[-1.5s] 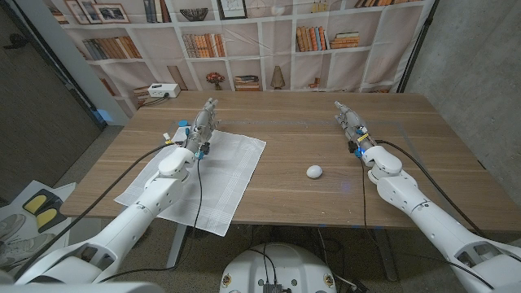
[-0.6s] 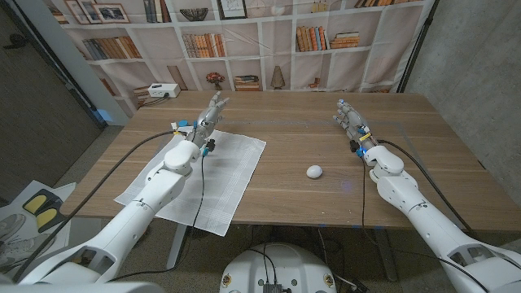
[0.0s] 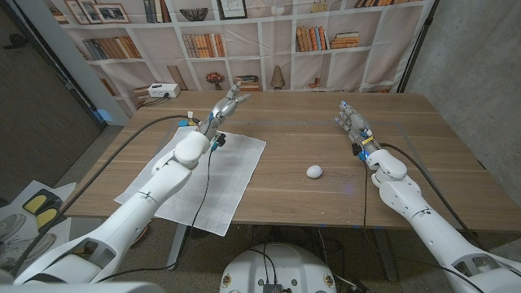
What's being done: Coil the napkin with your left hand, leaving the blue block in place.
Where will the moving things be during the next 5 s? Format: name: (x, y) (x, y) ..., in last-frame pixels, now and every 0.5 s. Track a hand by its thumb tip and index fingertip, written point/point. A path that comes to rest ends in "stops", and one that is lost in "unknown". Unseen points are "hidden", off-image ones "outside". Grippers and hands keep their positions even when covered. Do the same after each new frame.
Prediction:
left hand: (249, 95)/(239, 84) (270, 100)/(264, 83) (291, 104)/(288, 82) (308, 116)/(313, 89) (317, 129)/(324, 103) (319, 142)/(328, 116) (319, 154)/(330, 128) (318, 163)/(327, 137) (317, 169)/(322, 145) (316, 173)/(319, 151) (315, 174)/(319, 155)
right hand: (335, 120)/(341, 104) (337, 120)/(343, 105) (338, 120)/(344, 106) (340, 120)/(346, 105) (344, 120)/(351, 106) (347, 122)/(355, 107) (350, 124)/(357, 109) (351, 126)/(358, 110) (352, 127)/(359, 112) stops

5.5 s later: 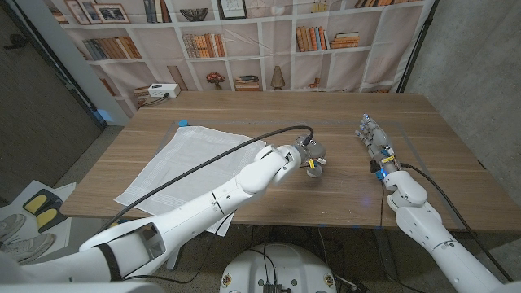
left hand: (315, 176)/(321, 160) (315, 179)/(320, 163) (315, 179)/(320, 164) (311, 176)/(317, 162) (295, 159)/(300, 147) (276, 148)/(279, 138) (256, 142)/(256, 132) (239, 140)/(234, 131) (228, 147)/(223, 137) (219, 152)/(213, 143) (208, 154)/(201, 145)
right hand: (356, 132)/(363, 116) (357, 133)/(364, 117) (357, 133)/(365, 117) (356, 131)/(364, 116) (353, 128)/(360, 113) (349, 125)/(355, 109) (343, 122)/(349, 106) (338, 119)/(342, 102) (334, 116)/(338, 100) (331, 117)/(335, 101) (327, 117)/(332, 101)

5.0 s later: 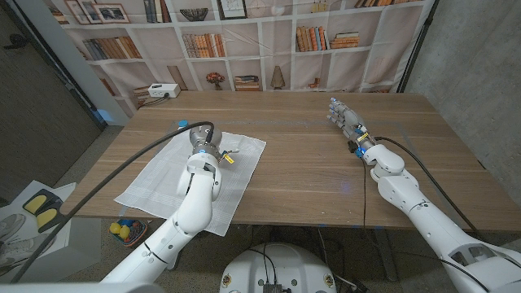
left hand: (207, 155)/(200, 146) (201, 157)/(194, 148) (199, 159)/(191, 150) (197, 158)/(186, 150) (195, 155)/(182, 147) (195, 149)/(182, 139) (204, 142)/(192, 129) (219, 133)/(211, 118) (237, 134)/(249, 122) (246, 144)/(258, 129) (251, 148)/(262, 137)

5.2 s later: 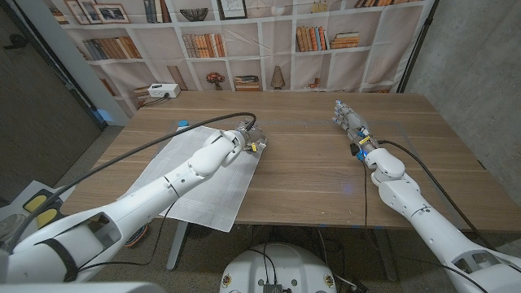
white cloth napkin: (199, 175) (200, 175) (201, 174) (204, 171) (208, 167) (211, 164) (211, 165) (210, 166) (208, 168) (207, 170) (205, 171)
left hand: (253, 149)/(264, 140) (248, 145)/(257, 137) (247, 146)/(256, 137) (246, 138)/(254, 125) (245, 129)/(250, 111) (244, 124)/(245, 99) (243, 124)/(239, 101) (239, 128)/(236, 104) (229, 137)/(230, 116) (215, 142)/(208, 126) (202, 147)/(187, 136)

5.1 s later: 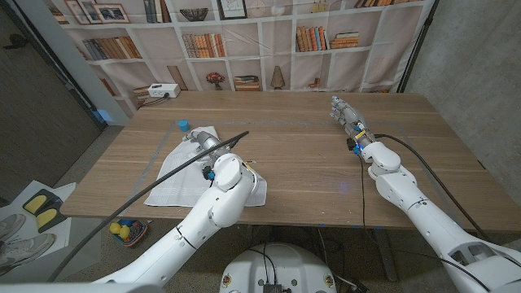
white cloth napkin: (204, 172) (204, 172) (204, 172) (204, 173) (204, 173) (204, 173) (202, 173) (200, 175) (201, 174) (210, 168) (218, 163)
left hand: (199, 148)/(183, 138) (201, 150)/(187, 138) (205, 152)/(196, 137) (207, 154)/(200, 138) (195, 161)/(182, 150) (181, 172)/(165, 163) (174, 179)/(156, 172) (170, 180)/(155, 171) (172, 175)/(160, 163) (179, 159)/(174, 143) (189, 145)/(190, 125)

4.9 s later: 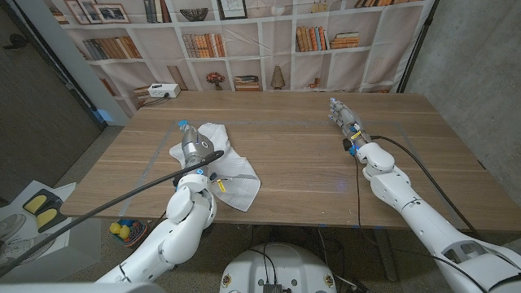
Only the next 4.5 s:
white cloth napkin: (217, 164) (226, 159) (233, 153) (235, 146) (239, 142) (243, 143) (247, 145) (246, 143) (244, 140) (243, 136)
left hand: (186, 147)/(186, 127) (205, 136)/(206, 115) (219, 127)/(219, 110) (225, 123)/(222, 116) (230, 120)/(227, 116) (235, 119)/(236, 108) (239, 117)/(245, 101) (237, 113)/(240, 98) (233, 107)/(232, 97) (232, 96)/(236, 82)
right hand: (329, 116)/(331, 101) (332, 117)/(335, 102) (336, 119)/(339, 103) (339, 120)/(342, 105) stops

